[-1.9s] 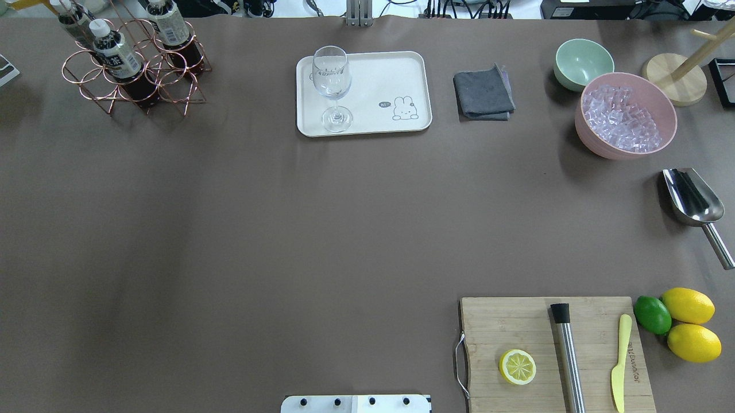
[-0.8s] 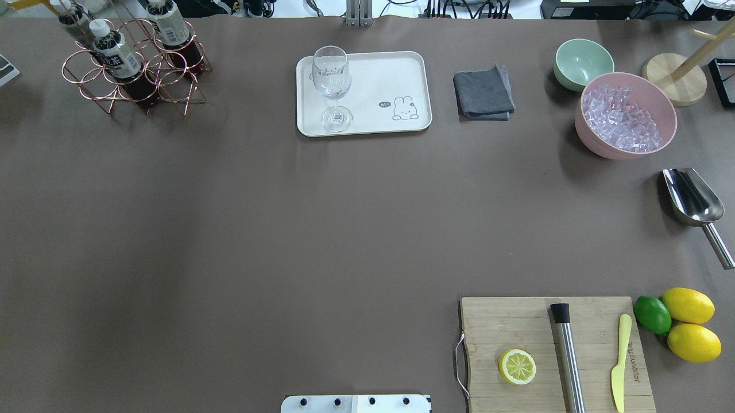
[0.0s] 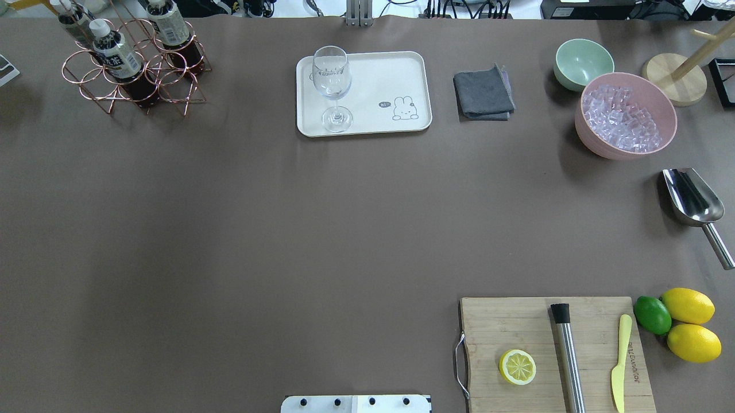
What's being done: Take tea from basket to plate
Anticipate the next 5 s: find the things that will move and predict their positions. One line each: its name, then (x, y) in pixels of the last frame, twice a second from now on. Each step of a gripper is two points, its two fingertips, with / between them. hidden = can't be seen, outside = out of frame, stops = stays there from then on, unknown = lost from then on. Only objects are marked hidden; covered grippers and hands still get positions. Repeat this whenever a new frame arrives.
copper wire basket: (134, 62) (134, 62) (134, 62) (134, 62) (134, 62) (134, 62) (134, 62) (134, 62) (134, 63) (131, 63) (115, 57)
tea bottle with white cap: (124, 64) (124, 64) (124, 64) (124, 64) (124, 64) (124, 64) (124, 64) (124, 64) (122, 65) (119, 64) (101, 52)
tea bottle with white cap: (86, 34) (86, 34) (86, 34) (86, 34) (86, 34) (86, 34) (86, 34) (86, 34) (89, 33) (90, 30) (84, 20)

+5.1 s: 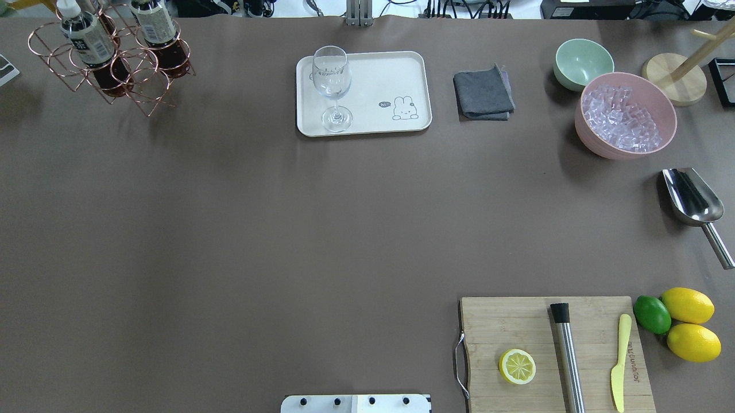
copper wire basket: (111, 55) (102, 85) (108, 113) (137, 137) (188, 143) (245, 181) (278, 182) (322, 225) (337, 192) (345, 198) (352, 207)
tea bottle with white cap: (160, 31) (157, 61) (168, 90) (201, 116) (248, 116) (301, 157) (328, 151) (373, 197) (376, 153) (384, 157) (391, 166)
tea bottle with white cap: (97, 49) (83, 85) (87, 118) (120, 148) (179, 158) (237, 198) (276, 201) (316, 245) (333, 207) (341, 213) (349, 222)
tea bottle with white cap: (83, 17) (65, 42) (65, 68) (95, 96) (143, 104) (200, 147) (235, 153) (270, 201) (290, 168) (297, 173) (302, 181)
robot's left gripper: outside outside outside (38, 22)/(45, 5) (107, 51)/(111, 32) (197, 104)/(200, 86) (240, 122)/(241, 105) (285, 141)/(285, 123) (319, 146)/(318, 129) (330, 148)/(328, 131) (335, 153)/(333, 136)

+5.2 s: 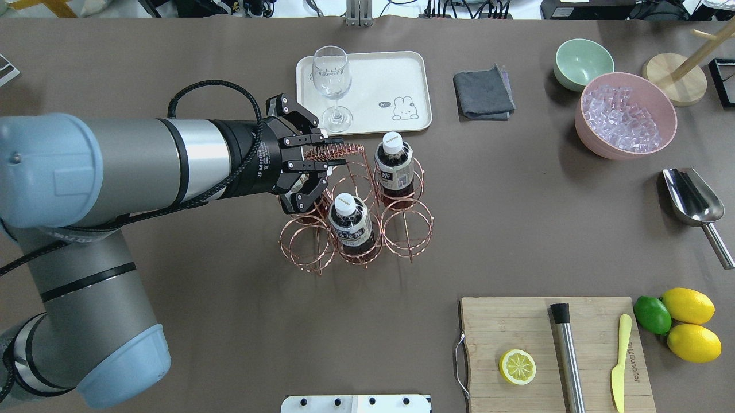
copper wire basket: (356, 211) (354, 225) (356, 217) (355, 238) (357, 236) (357, 232) stops
tea bottle with white cap: (395, 171) (393, 192) (392, 178) (394, 204) (392, 199) (393, 194) stops
tea bottle with white cap: (353, 227) (351, 244) (354, 234) (354, 256) (357, 253) (357, 249) stops
tea bottle with white cap: (304, 185) (298, 205) (302, 194) (297, 220) (299, 220) (299, 215) (301, 204) stops
robot's left gripper: (337, 158)/(335, 141) (342, 163)/(339, 146) (341, 166)/(339, 150) (343, 173)/(341, 157) (345, 174)/(343, 159) stops
robot's right gripper: outside outside outside outside outside outside outside outside (670, 90)/(723, 105) (586, 90)/(637, 111) (516, 88)/(565, 111)

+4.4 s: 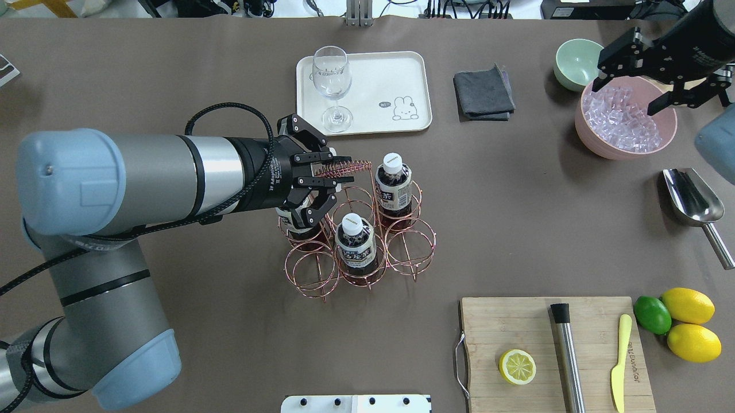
robot's right gripper: (595, 90)/(645, 111) (522, 87)/(571, 110) (455, 89)/(503, 109) (399, 107)/(450, 123) (373, 135)/(425, 147) (369, 149)/(417, 160) (379, 160)/(407, 166) (376, 162)/(405, 168) (375, 165)/(400, 171) (376, 168)/(395, 172) (384, 172)/(405, 177)

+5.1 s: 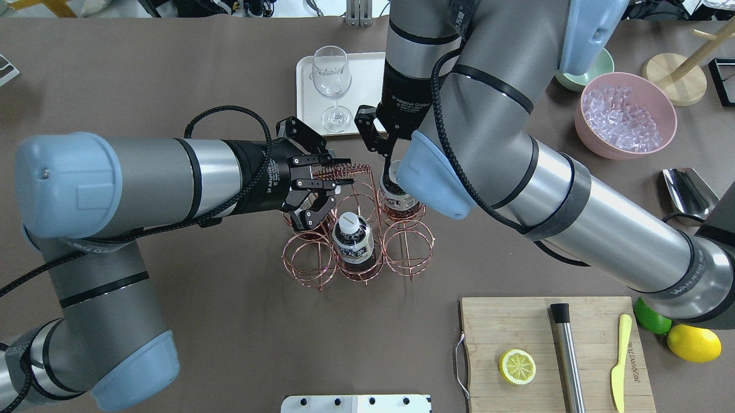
copper wire basket: (358, 227) (360, 227) (362, 226) (363, 223) (364, 220) (357, 208) (330, 202) (283, 195) (207, 163) (175, 151) (144, 140)
tea bottle with white cap: (401, 180) (402, 159) (403, 138) (405, 120) (407, 101) (407, 86) (404, 75) (401, 66) stops
tea bottle with white cap: (355, 243) (357, 243) (360, 242) (360, 241) (361, 239) (353, 229) (320, 220) (267, 208) (188, 169) (155, 158) (122, 147)
tea bottle with white cap: (305, 202) (307, 201) (308, 201) (309, 199) (310, 198) (305, 186) (285, 165) (251, 138) (191, 99) (163, 92) (135, 86)
robot's left gripper: (346, 179)/(343, 163) (346, 179)/(343, 163) (346, 181)/(344, 165) (347, 182)/(345, 166) (345, 176)/(344, 160) (332, 155)/(331, 138) (306, 137)/(308, 119) (254, 122)/(259, 105) (151, 82)/(161, 69) (63, 52)/(75, 43) (41, 51)/(52, 40)
robot's right gripper: (385, 173)/(406, 177) (379, 156)/(402, 161) (389, 123)/(412, 128) (388, 92)/(409, 96) (393, 70)/(412, 74) (400, 57)/(417, 60) (397, 48)/(413, 51) (392, 40)/(408, 43) (389, 38)/(406, 41) (380, 35)/(410, 39) (381, 39)/(429, 44)

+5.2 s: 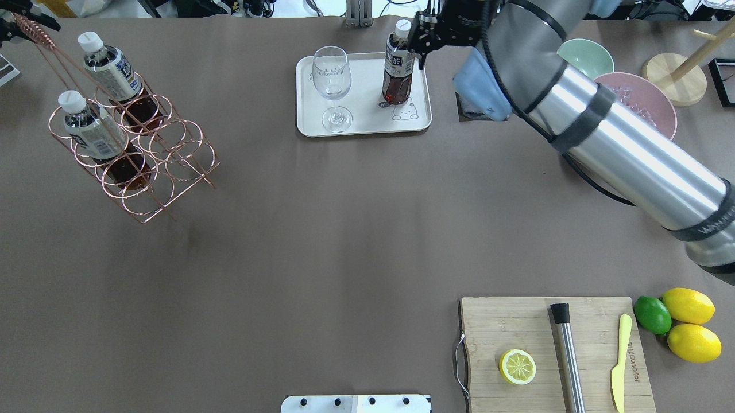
copper wire basket: (129, 134) (115, 88) (98, 63) (102, 54) (92, 52) (107, 54) (118, 61) (115, 66) (123, 65) (131, 63) (139, 64)
tea bottle with white cap: (106, 141) (89, 88) (72, 59) (77, 54) (71, 49) (89, 53) (104, 65) (103, 72) (112, 71) (120, 70) (132, 71)
tea bottle with white cap: (121, 83) (95, 40) (73, 23) (69, 21) (50, 19) (51, 31) (56, 39) (52, 45) (61, 47) (71, 49) (82, 47)
robot's left gripper: (36, 35)/(45, 22) outside outside outside outside outside outside outside outside outside outside
robot's right gripper: (412, 63)/(461, 67) (536, 99)/(584, 101) (652, 132)/(699, 132) (705, 154)/outside outside outside outside outside outside outside outside

